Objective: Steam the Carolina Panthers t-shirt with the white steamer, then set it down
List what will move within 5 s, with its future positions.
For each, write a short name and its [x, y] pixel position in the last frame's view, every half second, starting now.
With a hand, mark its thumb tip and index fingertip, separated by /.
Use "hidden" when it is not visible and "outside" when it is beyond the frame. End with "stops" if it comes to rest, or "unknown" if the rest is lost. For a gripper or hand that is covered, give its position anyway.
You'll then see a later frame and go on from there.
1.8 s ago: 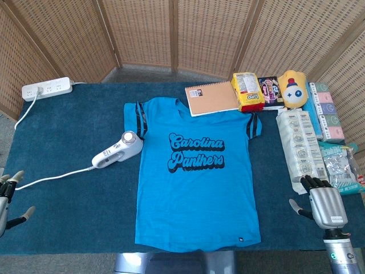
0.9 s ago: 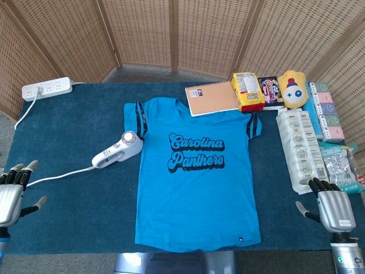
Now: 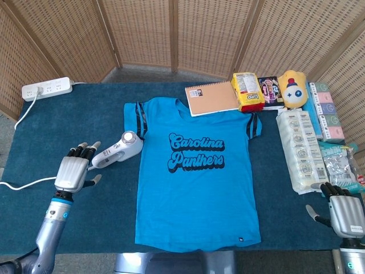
white handheld steamer: [119, 150] [119, 150] [118, 150] [114, 149] [111, 148] [111, 147] [110, 146] [110, 147] [110, 147] [113, 147] [123, 151]
left robot hand: [100, 176]/[99, 143] [105, 169]/[104, 137] [107, 163]/[104, 130] [102, 158]/[97, 125] [101, 153]/[97, 122] [107, 151]/[105, 121] [107, 149]/[107, 124] [106, 149]/[108, 133] [107, 150]/[109, 136] [108, 149]/[110, 136] [115, 152]/[119, 138]
right robot hand: [307, 206]/[312, 186] [310, 206]/[316, 186] [312, 206]/[318, 186] [313, 206]/[318, 186] [314, 206]/[320, 186] [318, 207]/[325, 187] [320, 207]/[327, 187] [322, 207]/[328, 188] [321, 206]/[328, 187] [319, 205]/[326, 186] [319, 207]/[325, 187]

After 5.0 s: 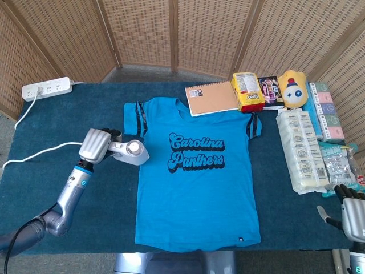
white handheld steamer: [123, 151] [127, 154] [120, 148] [113, 143] [108, 142] [106, 144] [106, 143] [105, 144] [104, 144] [103, 145] [99, 145]
left robot hand: [115, 152]/[119, 138] [118, 154]/[123, 140] [110, 148]/[114, 134] [102, 144]/[106, 128] [97, 142]/[101, 127] [96, 144]/[100, 128] [95, 143]/[99, 127] [94, 144]/[99, 128] [94, 144]/[98, 128] [93, 145]/[97, 129] [89, 145]/[92, 129]
right robot hand: [319, 207]/[325, 187] [312, 210]/[318, 190] [292, 219]/[292, 199] [273, 227]/[269, 207] [262, 228]/[256, 207] [260, 224]/[252, 206] [262, 222]/[253, 205] [262, 221]/[252, 205] [262, 220]/[253, 204] [261, 220]/[251, 204] [252, 220]/[241, 206]

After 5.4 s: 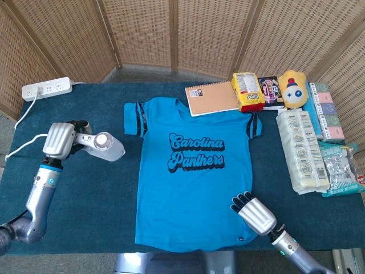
white handheld steamer: [95, 144] [95, 145] [98, 145] [104, 147] [121, 152] [150, 162] [174, 172] [169, 171] [163, 170] [177, 177] [171, 173]
left robot hand: [85, 144]/[88, 129] [85, 145]/[88, 129] [89, 145]/[92, 130] [94, 147]/[98, 132] [112, 152]/[117, 137] [141, 160]/[148, 147] [165, 169]/[175, 158] [160, 169]/[171, 159] [155, 168]/[165, 158] [168, 175]/[179, 165] [162, 170]/[172, 160]
right robot hand: [244, 220]/[232, 207] [238, 221]/[228, 210] [238, 221]/[229, 210] [237, 220]/[228, 208] [238, 216]/[232, 204] stops

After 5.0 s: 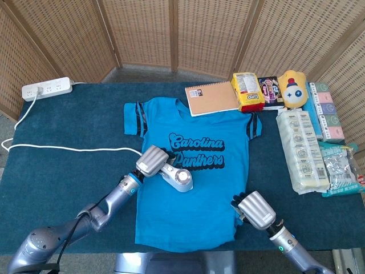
white handheld steamer: [171, 173] [169, 169] [169, 166] [170, 170] [170, 179] [172, 191] [167, 185] [161, 175] [164, 176] [168, 182] [166, 186]
left robot hand: [162, 170]/[172, 160] [160, 166]/[171, 156] [159, 163]/[169, 153] [159, 168]/[170, 158] [160, 178]/[171, 168] [161, 189]/[172, 180] [157, 182]/[168, 172] [151, 172]/[162, 162] [155, 173]/[166, 163] [159, 179]/[170, 169] [157, 182]/[169, 173]

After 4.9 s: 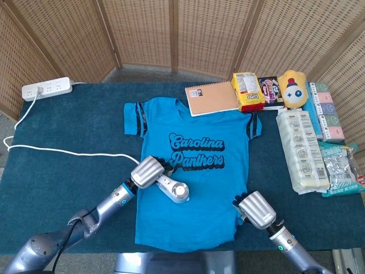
white handheld steamer: [167, 185] [164, 188] [166, 191] [163, 188] [155, 182] [158, 183] [163, 187] [155, 183] [143, 176] [128, 169] [111, 160]
left robot hand: [158, 182]/[170, 172] [155, 185]/[167, 175] [157, 187]/[170, 177] [153, 184]/[166, 174] [145, 178]/[156, 168] [148, 180]/[160, 169] [154, 184]/[167, 174] [146, 180]/[159, 170] [134, 173]/[146, 163] [117, 166]/[128, 155] [101, 159]/[111, 147]
right robot hand: [240, 214]/[233, 203] [238, 214]/[232, 203] [239, 214]/[233, 203] [239, 214]/[233, 203] [238, 214]/[233, 203] [239, 214]/[233, 203] [239, 214]/[234, 203] [239, 214]/[233, 203] [237, 214]/[232, 203] [235, 213]/[229, 202] [230, 211]/[224, 201]

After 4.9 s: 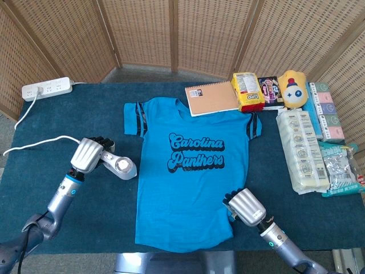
white handheld steamer: [113, 162] [104, 154] [108, 151] [112, 154] [113, 155] [115, 158] [114, 160] [112, 161] [106, 162] stops
left robot hand: [103, 160]/[113, 148] [95, 152]/[103, 139] [98, 151]/[106, 138] [103, 155]/[111, 140] [105, 158]/[115, 137] [109, 161]/[113, 130] [109, 163]/[111, 126] [105, 164]/[106, 127] [99, 166]/[98, 128] [96, 166]/[95, 129] [97, 167]/[99, 132]

